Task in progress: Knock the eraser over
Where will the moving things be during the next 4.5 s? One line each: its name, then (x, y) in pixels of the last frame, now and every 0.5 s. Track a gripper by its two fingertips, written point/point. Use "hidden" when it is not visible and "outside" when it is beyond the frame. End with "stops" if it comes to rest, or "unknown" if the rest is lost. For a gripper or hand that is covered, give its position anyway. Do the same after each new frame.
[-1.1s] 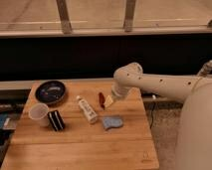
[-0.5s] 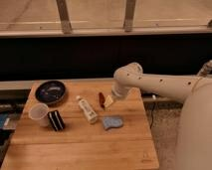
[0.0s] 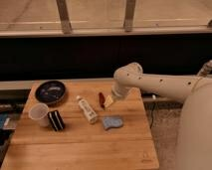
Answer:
robot's right gripper: (105, 107)/(120, 99) (106, 106)/(119, 99) (111, 104)/(114, 102) (105, 102)/(106, 102) (87, 113)/(88, 113) (81, 119)/(82, 118) (77, 121)/(78, 120) (62, 134)/(63, 133) (48, 139)/(48, 138) (49, 126)/(50, 124)

